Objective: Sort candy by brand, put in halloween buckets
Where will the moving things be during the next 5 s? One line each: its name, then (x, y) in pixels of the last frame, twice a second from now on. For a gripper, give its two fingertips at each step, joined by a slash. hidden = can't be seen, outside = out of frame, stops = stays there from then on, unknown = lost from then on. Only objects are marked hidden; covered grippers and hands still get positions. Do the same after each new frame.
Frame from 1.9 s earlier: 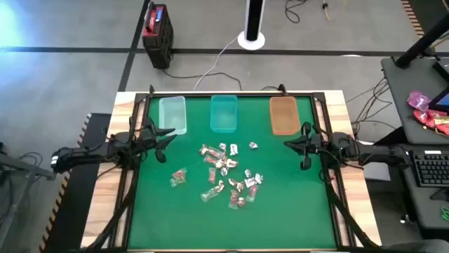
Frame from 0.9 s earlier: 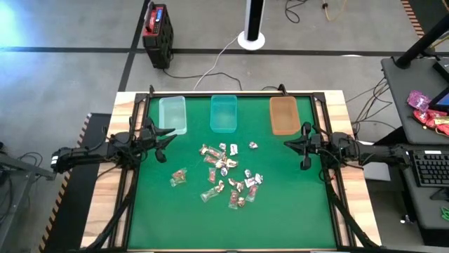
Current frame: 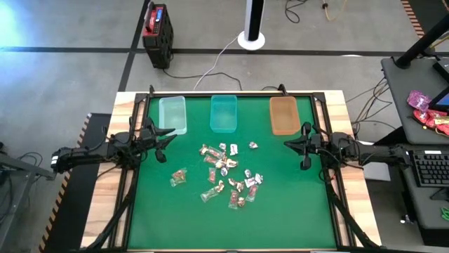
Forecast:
white wrapped candy: (253, 145) (253, 145) (253, 145) (253, 145) (253, 145) hidden hidden hidden hidden hidden (220, 126)
robot's left gripper: (175, 131)/(177, 135) (175, 131)/(177, 135) (175, 131)/(177, 135) (170, 121)/(171, 123) (172, 124)/(173, 126) (178, 132)/(178, 135) (192, 131)/(192, 135) (193, 131)/(194, 135) (194, 132)/(194, 135) (195, 132)/(195, 136) (199, 146)/(200, 149)
robot's right gripper: (283, 145)/(283, 145) (283, 145)/(283, 145) (283, 143)/(283, 143) (274, 139)/(274, 139) (264, 142)/(264, 142) (250, 152)/(254, 146) (249, 148)/(253, 143) (251, 145)/(251, 145) (231, 122)/(231, 121) (221, 117)/(224, 113) (239, 131)/(242, 124)

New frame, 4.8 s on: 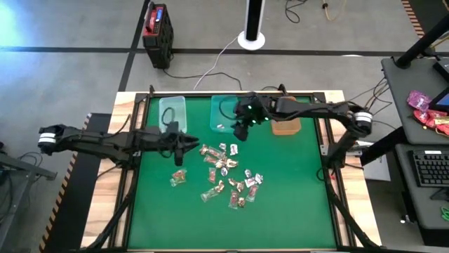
gold wrapped candy: (203, 150) hidden hidden hidden hidden hidden hidden hidden (180, 113) stops
robot's left gripper: (199, 140)/(200, 143) (202, 151)/(204, 156) (205, 145)/(209, 152) (202, 146)/(206, 152) (205, 152)/(205, 153) (190, 126)/(190, 126) (171, 108)/(175, 111) (191, 123)/(194, 129) (208, 155)/(209, 163) (211, 157)/(211, 164) (212, 161)/(212, 163)
robot's right gripper: (233, 126)/(235, 120) (247, 135)/(250, 127) (253, 135)/(256, 129) (253, 135)/(256, 129) (253, 135)/(256, 128) (252, 135)/(256, 128) (252, 134)/(256, 127) (249, 145)/(251, 138) (248, 147)/(251, 140) stops

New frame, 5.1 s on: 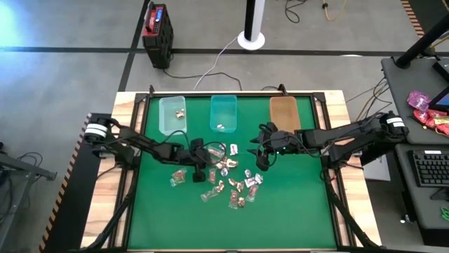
red candy in clear wrapper: (212, 160) (221, 151) (228, 153) (235, 156) (235, 157) (237, 159) (243, 153) hidden hidden hidden hidden
robot's left gripper: (211, 162)/(211, 162) (219, 151)/(219, 151) (231, 156)/(231, 156) (236, 156)/(236, 156) (237, 157)/(237, 157) (240, 159)/(240, 159) (240, 159)/(240, 159) (226, 144)/(228, 151) (216, 143)/(217, 150) (212, 147)/(213, 154) (212, 153)/(213, 159)
robot's right gripper: (248, 149)/(250, 142) (246, 157)/(247, 148) (248, 165)/(248, 155) (246, 168)/(245, 158) (241, 164)/(242, 154) (239, 161)/(240, 151) (239, 159)/(239, 159) (263, 118)/(263, 118) (284, 105)/(284, 104) (277, 109)/(282, 107) (260, 122)/(266, 118)

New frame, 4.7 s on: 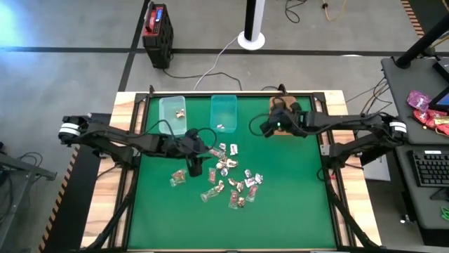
red candy in clear wrapper: (215, 153) (218, 152) (220, 151) (223, 151) (228, 151) (233, 150) hidden hidden hidden hidden hidden
robot's left gripper: (210, 151)/(211, 158) (211, 149)/(211, 156) (210, 151)/(211, 151) (223, 150)/(223, 150) (231, 151)/(231, 151) (232, 152)/(232, 152) (220, 144)/(220, 151) (210, 137)/(211, 144) (217, 143)/(216, 151) (217, 144)/(217, 152) (224, 146)/(223, 153)
robot's right gripper: (269, 117)/(274, 113) (259, 123)/(265, 118) (259, 124)/(266, 118) (244, 149)/(245, 140) (236, 156)/(236, 146) (234, 151)/(234, 151) (253, 118)/(253, 118) (282, 107)/(282, 107) (284, 110)/(284, 110) (281, 112)/(288, 109) (278, 111)/(288, 107)

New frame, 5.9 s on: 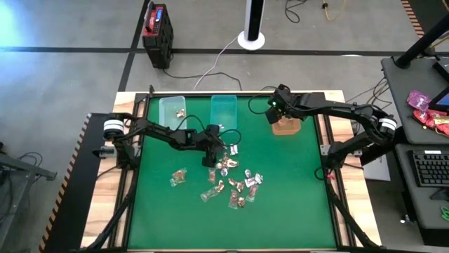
robot's left gripper: (223, 147)/(223, 147) (221, 138)/(221, 138) (225, 144)/(224, 149) (224, 147)/(223, 152) (224, 149)/(224, 149) (224, 145)/(224, 145) (223, 149)/(222, 152) (226, 148)/(224, 154) (224, 150)/(224, 151) (224, 140)/(224, 140) (221, 105)/(222, 107)
robot's right gripper: (277, 111)/(287, 106) (276, 112)/(286, 107) (273, 114)/(283, 109) (273, 114)/(283, 109) (273, 114)/(283, 109) (275, 117)/(285, 111) (273, 118)/(282, 113) stops

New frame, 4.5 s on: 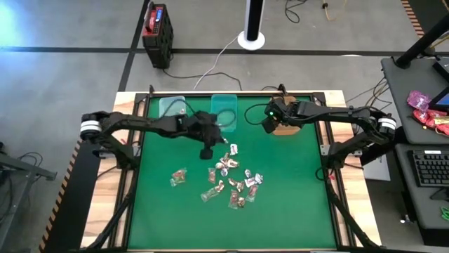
white wrapped candy: (224, 140) hidden (228, 111) stops
gold wrapped candy: (232, 163) (232, 163) (232, 163) (232, 163) (232, 163) (231, 163) (231, 163) (227, 158) (222, 158) stops
robot's left gripper: (224, 140)/(224, 140) (221, 105)/(222, 107) (223, 107)/(224, 112) (214, 134)/(214, 140) (208, 149)/(207, 155) (207, 151)/(206, 157) (207, 147)/(207, 153) (211, 154)/(210, 161) (220, 153)/(219, 162) (222, 157)/(221, 161) (222, 159)/(222, 159)
robot's right gripper: (272, 118)/(281, 113) (271, 120)/(280, 114) (271, 120)/(280, 114) (258, 132)/(264, 124) (240, 165)/(241, 154) (234, 170)/(236, 160) (235, 167)/(235, 164) (228, 161)/(228, 160) (223, 162)/(223, 161) stops

